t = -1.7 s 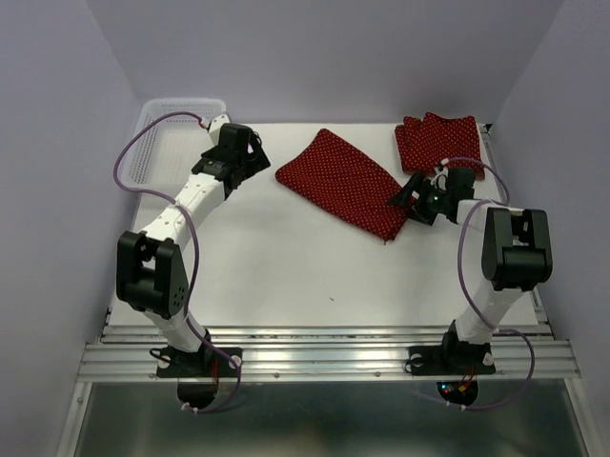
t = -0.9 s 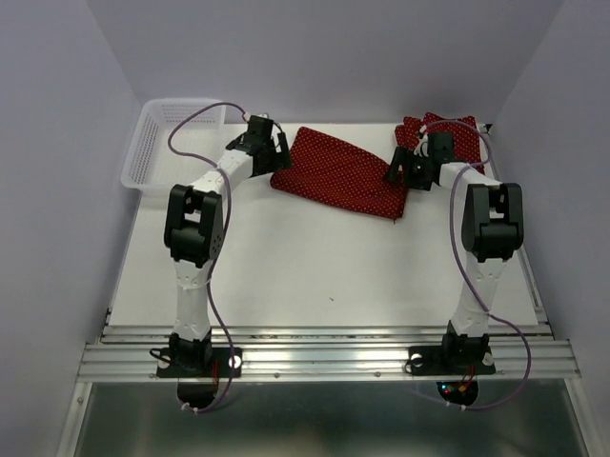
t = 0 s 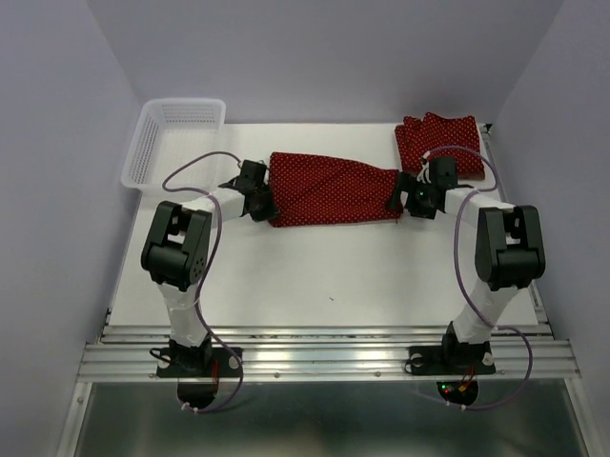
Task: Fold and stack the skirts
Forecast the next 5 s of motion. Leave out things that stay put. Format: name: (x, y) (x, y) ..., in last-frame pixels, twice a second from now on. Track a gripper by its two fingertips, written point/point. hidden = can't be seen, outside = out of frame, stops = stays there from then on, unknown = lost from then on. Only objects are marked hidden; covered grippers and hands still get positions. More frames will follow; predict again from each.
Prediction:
red polka-dot skirt: (331, 190) (324, 210) (321, 218) (321, 218) (321, 218) (326, 216) (320, 215) (311, 220) (306, 222) (302, 224) (301, 225)
robot's left gripper: (277, 217)/(277, 217) (264, 255)/(280, 249) (245, 231)/(272, 218) (253, 225)/(268, 219) (265, 225)/(267, 225) (271, 223)/(271, 223) (276, 223)/(276, 223) (277, 223)/(277, 223) (278, 225)/(278, 225) (279, 226)/(279, 226) (274, 228)/(274, 228)
robot's right gripper: (385, 207)/(409, 215) (385, 239)/(412, 246) (380, 195)/(407, 198) (374, 206)/(398, 207) (381, 210)/(385, 210) (390, 202)/(391, 202) (371, 187)/(373, 187) (330, 197)/(331, 197) (300, 205)/(301, 204) (283, 214)/(284, 214) (278, 218)/(280, 218)

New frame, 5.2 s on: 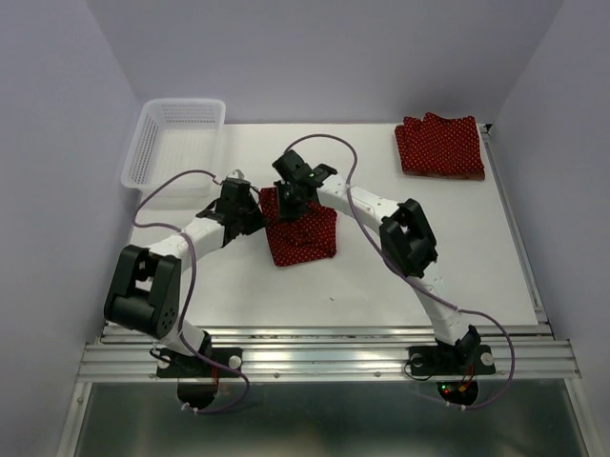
robot's left gripper: (266, 223)/(268, 222) (240, 223)/(258, 212) (230, 227)/(257, 212) (215, 231)/(243, 214) stops
robot's right gripper: (277, 222)/(280, 222) (260, 223)/(287, 219) (268, 214)/(295, 206) (265, 227)/(290, 218) (258, 241)/(282, 230) (257, 255)/(280, 240) (263, 248)/(288, 232) (293, 249)/(319, 238) (296, 264)/(321, 253) (284, 214)/(306, 196) (281, 199)/(298, 180)

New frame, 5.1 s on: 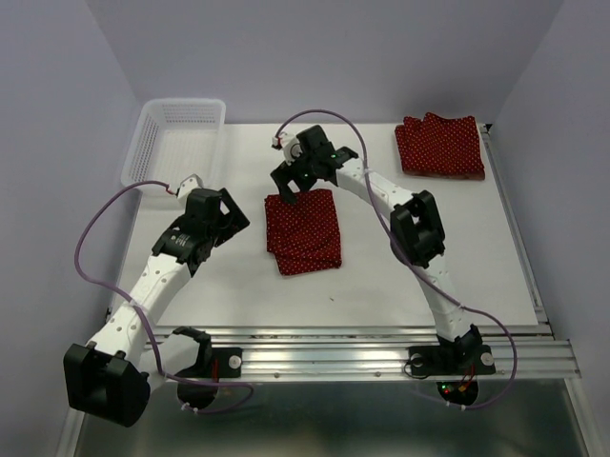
red polka-dot skirt: (303, 231) (303, 231) (303, 235) (305, 251) (302, 265) (297, 268) (297, 268) (297, 268) (298, 263) (325, 237) (364, 190)
robot's right gripper: (281, 199)/(298, 180) (287, 199)/(304, 186) (293, 206)/(311, 197) (311, 229)/(333, 226) (313, 262)/(337, 260) (321, 247)/(348, 243) (317, 258)/(344, 252) (319, 260)/(333, 255) (322, 255)/(322, 255) (351, 220)/(352, 220) (394, 167)/(394, 167)

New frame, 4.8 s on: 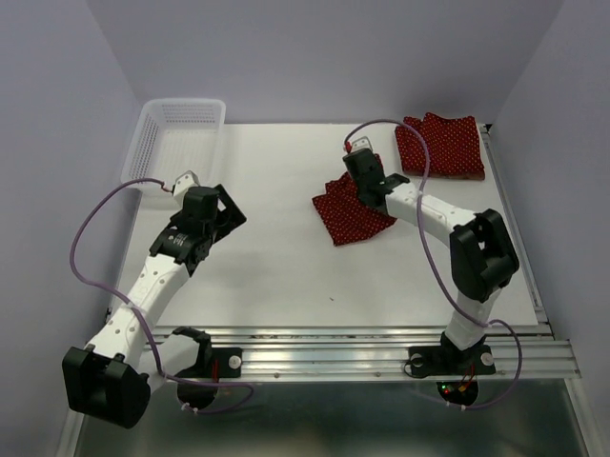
red polka-dot skirt: (355, 204) (377, 168) (396, 140) (408, 126) (417, 125) (424, 128) (430, 132) (433, 134) (434, 137) stops
robot's left gripper: (211, 230)/(238, 213) (211, 228)/(238, 210) (213, 226)/(239, 208) (215, 226)/(240, 207) (219, 224)/(245, 206) (223, 222)/(248, 204) (227, 221)/(252, 204) (228, 219)/(254, 202) (228, 220)/(253, 203) (226, 213)/(251, 196) (224, 213)/(250, 196)
robot's right gripper: (381, 187)/(382, 186) (398, 141)/(399, 141) (417, 122)/(418, 122) (426, 106)/(427, 106) (436, 105)/(436, 105) (454, 112)/(455, 112) (464, 123)/(465, 123) (467, 127)/(468, 127) (457, 134)/(487, 136) (462, 114)/(493, 120) (436, 126)/(462, 133)

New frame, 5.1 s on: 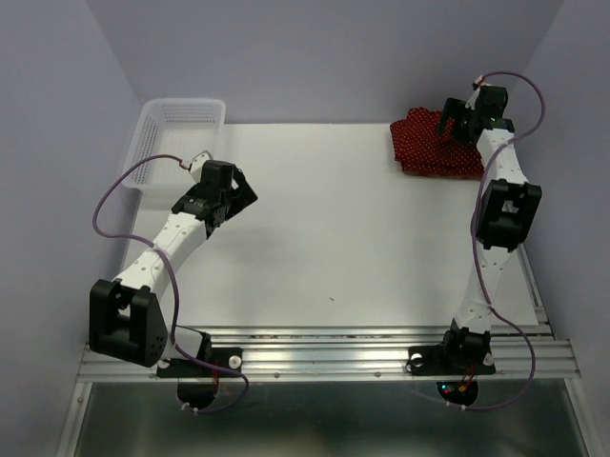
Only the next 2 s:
robot's left gripper: (224, 213)/(250, 196) (225, 214)/(251, 198) (224, 214)/(250, 198) (211, 205)/(238, 188) (192, 202)/(220, 182)
robot's right gripper: (436, 130)/(463, 137) (443, 131)/(470, 139) (450, 139)/(475, 150) (479, 115)/(509, 130) (481, 159)/(511, 178)

